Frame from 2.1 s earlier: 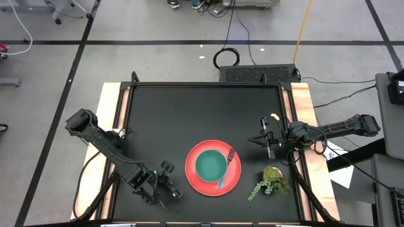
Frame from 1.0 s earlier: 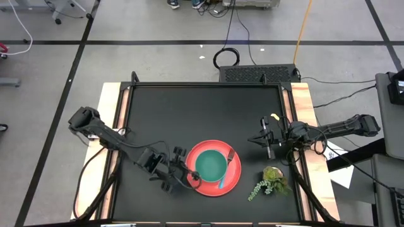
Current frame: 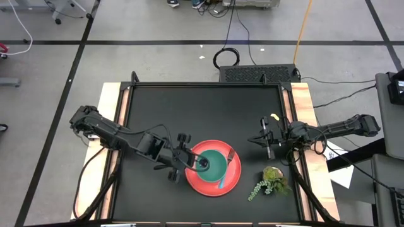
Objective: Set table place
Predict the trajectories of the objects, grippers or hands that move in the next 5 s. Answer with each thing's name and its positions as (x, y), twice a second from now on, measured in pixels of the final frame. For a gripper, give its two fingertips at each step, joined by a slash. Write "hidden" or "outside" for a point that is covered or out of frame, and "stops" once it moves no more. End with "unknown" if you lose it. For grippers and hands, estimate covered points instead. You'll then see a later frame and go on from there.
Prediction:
spoon with teal handle: (189, 160) (188, 148) (189, 143) (196, 146) (194, 148) hidden hidden hidden (208, 146) stops
left gripper: (198, 164)/(198, 161) (197, 151)/(198, 148) (198, 145)/(199, 143) (204, 148)/(204, 146) (201, 152)/(202, 149) (197, 156)/(199, 154) (200, 156)/(202, 155) (207, 154)/(209, 152) (211, 152)/(213, 150) (210, 152)/(212, 150) (208, 152)/(210, 151)

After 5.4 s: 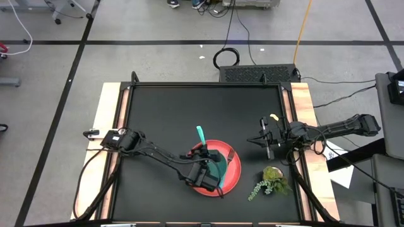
spoon with teal handle: (205, 146) (208, 151) (210, 155) (211, 156) (212, 156) (212, 159) (211, 160) (212, 161) stops
left gripper: (206, 153)/(208, 151) (209, 158)/(211, 157) (210, 162)/(213, 162) (210, 163)/(213, 163) (211, 163)/(213, 163) (210, 166)/(212, 166) (209, 167)/(212, 167) (210, 167)/(212, 168) (212, 168)/(215, 169) stops

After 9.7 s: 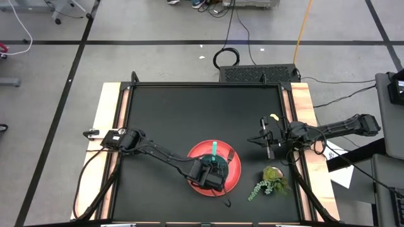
left gripper: (208, 166)/(218, 168) (208, 167)/(218, 169) (208, 167)/(218, 169) (208, 166)/(218, 168) (208, 166)/(218, 168) (208, 166)/(218, 168) (208, 166)/(218, 168) (208, 166)/(218, 168) (210, 162)/(218, 164) (212, 156)/(218, 155) (214, 150)/(218, 147)

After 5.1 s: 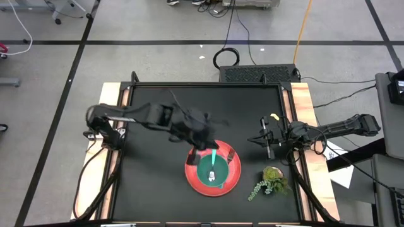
left gripper: (214, 149)/(218, 146) (214, 138)/(215, 136) (207, 127)/(208, 125) (193, 120)/(193, 118) (179, 119)/(179, 117) (173, 123)/(173, 121) (167, 127)/(167, 125) (163, 129)/(163, 127) (162, 132)/(162, 130) (161, 135)/(161, 133) (161, 138)/(161, 136)

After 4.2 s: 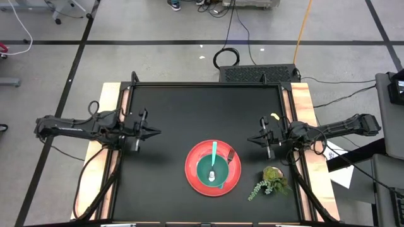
left gripper: (161, 133)/(161, 131) (161, 136)/(161, 134) (161, 139)/(161, 137) (161, 141)/(161, 140) stops

